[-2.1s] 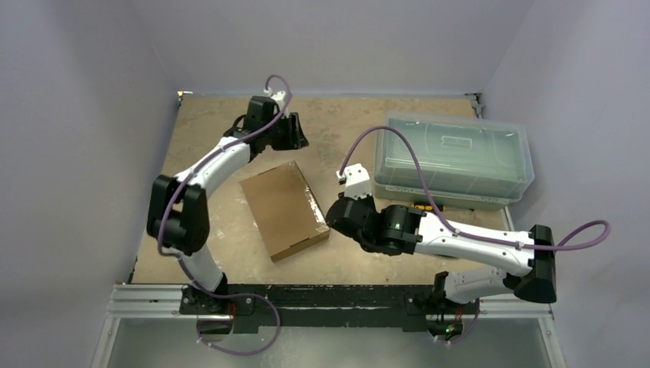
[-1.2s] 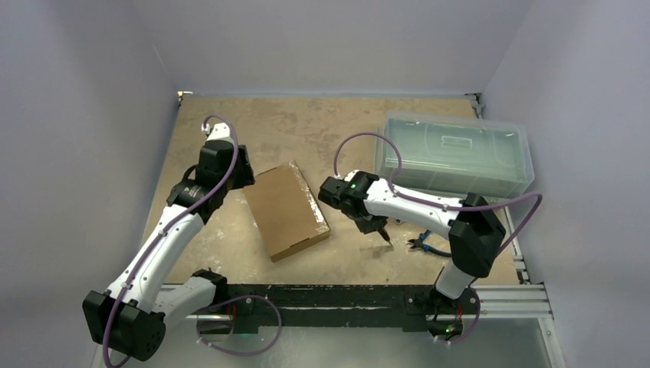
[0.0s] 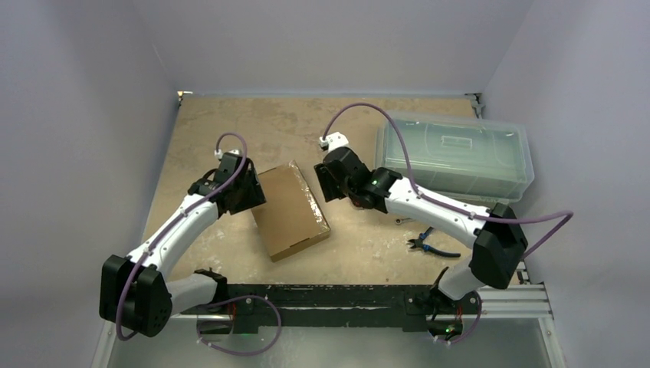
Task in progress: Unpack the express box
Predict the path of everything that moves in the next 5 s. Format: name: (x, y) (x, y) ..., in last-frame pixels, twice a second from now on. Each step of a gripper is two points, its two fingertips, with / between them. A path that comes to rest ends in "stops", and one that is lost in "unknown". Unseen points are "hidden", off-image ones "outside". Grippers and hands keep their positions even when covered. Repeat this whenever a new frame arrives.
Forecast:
robot's right gripper: (325, 188)/(343, 180) (308, 188)/(320, 182) (311, 191)/(319, 187) (315, 190)/(320, 188) (320, 192)/(324, 190) (324, 191)/(326, 190) (327, 189)/(329, 188) (324, 184)/(329, 183) (311, 165)/(321, 163) (310, 166)/(316, 165) (315, 163)/(320, 162)

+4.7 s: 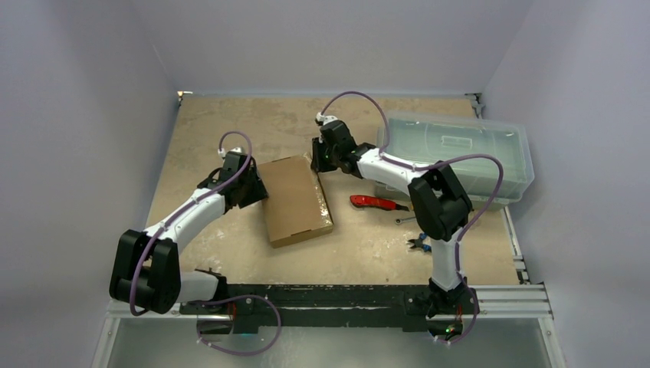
robot's left gripper: (255, 201)/(265, 196) (256, 201)/(265, 197) (255, 202)/(265, 197) (255, 202)/(265, 196) (250, 213)/(268, 205) (254, 232)/(268, 225) (258, 231)/(271, 225) (259, 232)/(271, 225) (258, 231)/(268, 224) (255, 230)/(268, 222) (252, 217)/(268, 210)
robot's right gripper: (313, 165)/(317, 164) (316, 162)/(321, 162) (318, 166)/(323, 165) (320, 165)/(329, 164) (320, 180)/(336, 175) (335, 214)/(342, 213) (329, 216)/(337, 213) (330, 218)/(338, 216) (343, 229)/(349, 227) (333, 215)/(342, 213) (336, 206)/(348, 206)

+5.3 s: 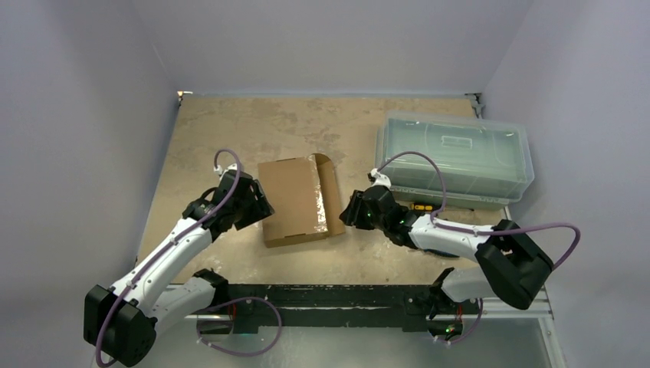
brown cardboard box: (300, 200) (299, 200) (298, 187) (304, 173) (305, 175) (305, 170) (297, 170) (287, 169) (289, 158) (292, 150) (291, 150)
blue blister package: hidden hidden hidden hidden hidden (307, 178) (302, 182) (291, 185) (288, 182) stops
robot's left gripper: (257, 219)/(273, 211) (258, 217)/(273, 210) (254, 191)/(270, 187) (276, 182)/(292, 176) (281, 179)/(296, 173) (277, 182)/(290, 175) (254, 222)/(267, 215) (252, 190)/(268, 186) (268, 188)/(285, 181) (270, 190)/(288, 183) (261, 179)/(281, 169)
robot's right gripper: (340, 215)/(351, 217) (337, 218)/(339, 218) (327, 184)/(327, 184) (327, 171)/(327, 171) (326, 173)/(326, 173) (331, 166)/(331, 166) (323, 145)/(323, 145) (305, 137)/(305, 137) (308, 123)/(308, 123) (336, 117)/(339, 116) (330, 130)/(351, 126)

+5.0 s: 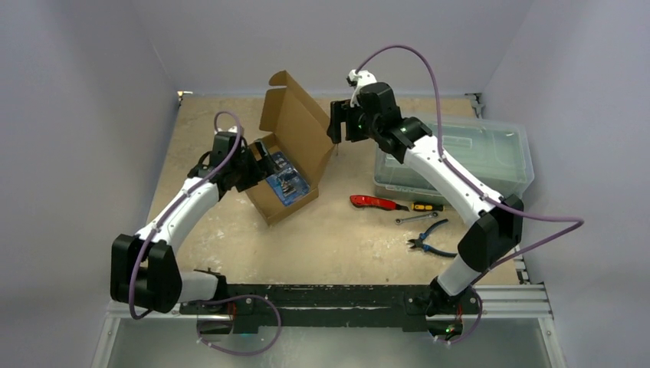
brown cardboard box: (290, 150) (281, 162) (275, 169) (275, 169) (275, 162) (278, 156) stops
robot's right gripper: (328, 131)/(352, 126) (342, 132)/(371, 124) (333, 158)/(360, 144) (281, 169)/(301, 154) (299, 141)/(304, 139) (306, 137)/(306, 137) stops

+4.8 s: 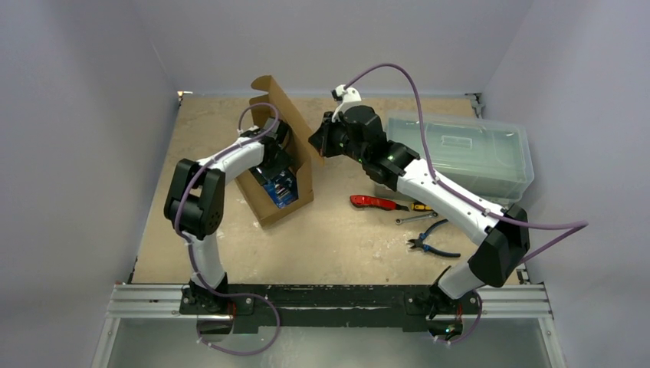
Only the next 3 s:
brown cardboard box: (277, 152) (277, 152) (279, 151) (282, 133) stops
blue blister package: (277, 182) (277, 177) (259, 166) (239, 181) (250, 220) stops
robot's left gripper: (268, 181)/(284, 170) (265, 173)/(281, 162) (243, 156)/(261, 144) (221, 167)/(241, 156) (237, 212)/(256, 204) (235, 221)/(260, 209) (224, 180)/(251, 164)
robot's right gripper: (310, 139)/(310, 139) (311, 139)/(311, 139) (315, 135)/(315, 135) (310, 108)/(310, 108) (304, 109)/(310, 108) (304, 102)/(330, 94) (352, 110)/(385, 99)

